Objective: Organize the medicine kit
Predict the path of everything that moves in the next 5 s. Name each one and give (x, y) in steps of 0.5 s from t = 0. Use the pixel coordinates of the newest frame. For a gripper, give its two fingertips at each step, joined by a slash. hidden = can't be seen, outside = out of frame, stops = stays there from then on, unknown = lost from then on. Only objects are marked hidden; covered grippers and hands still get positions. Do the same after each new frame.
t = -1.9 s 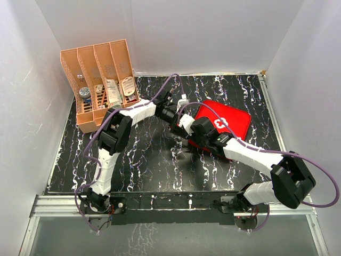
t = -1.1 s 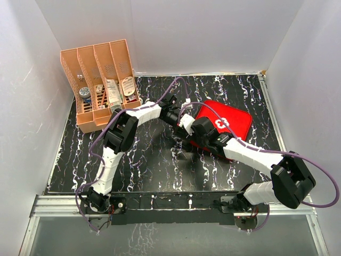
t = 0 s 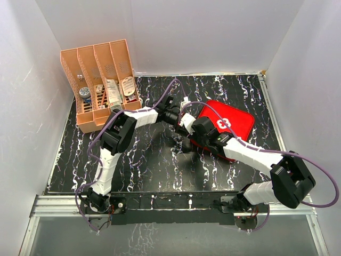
red first-aid case: (223, 130) (224, 130) (226, 131) (228, 133) (230, 135) (221, 136) (217, 139) (216, 140) (216, 138) (216, 138) (218, 141)
robot's left gripper: (192, 137)/(192, 137) (191, 131)/(191, 131) (192, 129)/(192, 129) (194, 125)/(194, 125) (196, 123)/(196, 123) (183, 129)/(183, 129) (182, 141)/(182, 141) (184, 144)/(184, 144) (184, 143)/(184, 143) (184, 137)/(184, 137) (185, 128)/(185, 128)
robot's right gripper: (199, 137)/(200, 136) (199, 136)/(200, 135) (200, 135)/(201, 135) (201, 135)/(202, 134) (203, 134)/(203, 133) (196, 134)/(199, 131) (193, 137)/(197, 133) (186, 147)/(191, 141) (189, 150)/(194, 145) (189, 143)/(190, 142) (187, 143)/(188, 142)

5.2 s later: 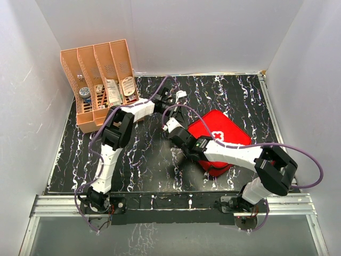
red first-aid case: (218, 142) (208, 138) (198, 133) (196, 132) (195, 132) (194, 132) (194, 130) (195, 125) (196, 108) (197, 97) (199, 100)
robot's left gripper: (188, 127)/(188, 127) (190, 125)/(190, 125) (171, 111)/(172, 112) (158, 105)/(164, 106) (159, 122)/(165, 118) (170, 132)/(177, 125) (174, 142)/(181, 136) (178, 139)/(179, 138) (183, 120)/(183, 120) (180, 110)/(181, 109) (179, 109)/(180, 108)
robot's right gripper: (186, 142)/(187, 141) (185, 139)/(186, 138) (161, 129)/(167, 123) (165, 105)/(178, 100) (177, 112)/(191, 112) (188, 121)/(203, 122) (195, 126)/(210, 128) (196, 128)/(211, 130) (192, 126)/(207, 127) (188, 127)/(201, 128) (189, 119)/(200, 122)

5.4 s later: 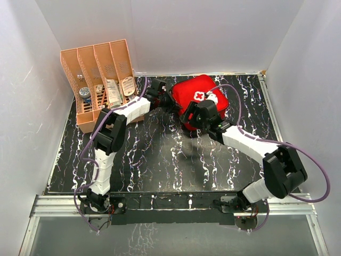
red first-aid case: (200, 102) (201, 103) (201, 103) (201, 103) (201, 103) (199, 103) (198, 107) (202, 128) (204, 147) (196, 134) (188, 113)
robot's left gripper: (180, 109)/(181, 108) (179, 109)/(185, 105) (168, 100)/(175, 98) (162, 66)/(170, 66) (170, 84)/(177, 84) (174, 80)/(181, 81) (176, 92)/(180, 92) (173, 112)/(175, 112) (179, 135)/(179, 135) (170, 121)/(170, 121) (160, 111)/(160, 111)
robot's right gripper: (182, 117)/(192, 120) (180, 118)/(189, 121) (182, 108)/(192, 112) (201, 80)/(213, 86) (216, 89)/(228, 95) (217, 90)/(227, 96) (209, 91)/(215, 94) (201, 92)/(206, 94) (195, 104)/(201, 105) (203, 80)/(213, 82) (199, 103)/(208, 105)

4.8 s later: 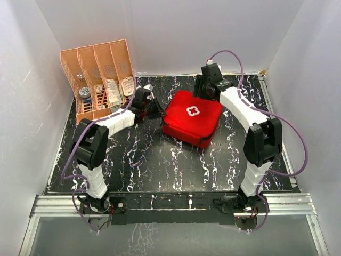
red first-aid case: (192, 118) (183, 109) (182, 109) (181, 109) (182, 110) (182, 110) (182, 110) (182, 110) (183, 111) (182, 113) (180, 115)
robot's left gripper: (164, 114)/(164, 114) (157, 111)/(157, 111) (156, 114)/(157, 114) (157, 115)/(158, 115) (158, 116)/(158, 115) (158, 116)/(159, 116) (159, 117)/(159, 116) (159, 117)/(160, 117) (160, 118)/(160, 117) (158, 117)/(158, 117) (155, 118)/(155, 119)
robot's right gripper: (196, 95)/(205, 97) (205, 112)/(213, 115) (200, 129)/(206, 130) (201, 128)/(206, 128) (199, 135)/(203, 135) (197, 133)/(201, 132) (200, 130)/(202, 130) (199, 133)/(200, 133) (200, 134)/(200, 134) (206, 134)/(206, 134) (206, 135)/(206, 135)

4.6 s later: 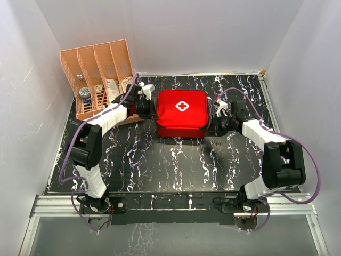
red first-aid case: (182, 113) (179, 115) (184, 118) (187, 119) (188, 119) (189, 119) (190, 119) (188, 120) (186, 123) (183, 126) (179, 132)
robot's left gripper: (157, 118)/(157, 118) (154, 122)/(154, 122) (151, 128)/(151, 129) (152, 117)/(153, 117) (176, 122)/(177, 134) (182, 121)/(184, 135) (195, 128)/(195, 143) (196, 132)/(196, 146) (200, 135)/(200, 136) (192, 142)/(192, 142) (178, 147)/(178, 148)
robot's right gripper: (205, 134)/(205, 134) (208, 134)/(208, 134) (215, 130)/(215, 130) (220, 128)/(220, 128) (220, 128)/(220, 128) (221, 131)/(221, 131) (216, 136)/(216, 136) (215, 138)/(215, 138) (216, 139)/(216, 139) (213, 142)/(213, 142) (209, 141)/(209, 141)

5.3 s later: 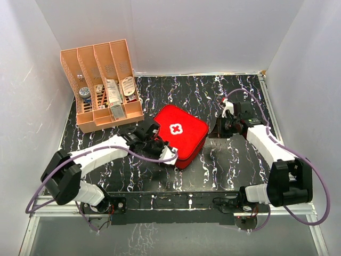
red first-aid case: (176, 136) (169, 139) (179, 133) (180, 131) (180, 131) (180, 131) (181, 134) stops
robot's left gripper: (169, 154)/(169, 154) (162, 158)/(162, 158) (153, 167)/(153, 167) (162, 110)/(170, 117) (158, 96)/(168, 100) (164, 96)/(171, 99) (172, 100)/(177, 103) (164, 104)/(170, 109) (152, 132)/(158, 134) (148, 144)/(148, 144) (154, 152)/(154, 152)
robot's right gripper: (210, 136)/(210, 136) (206, 132)/(206, 132) (213, 120)/(213, 120) (213, 121)/(213, 121) (213, 122)/(213, 122) (214, 125)/(214, 125) stops

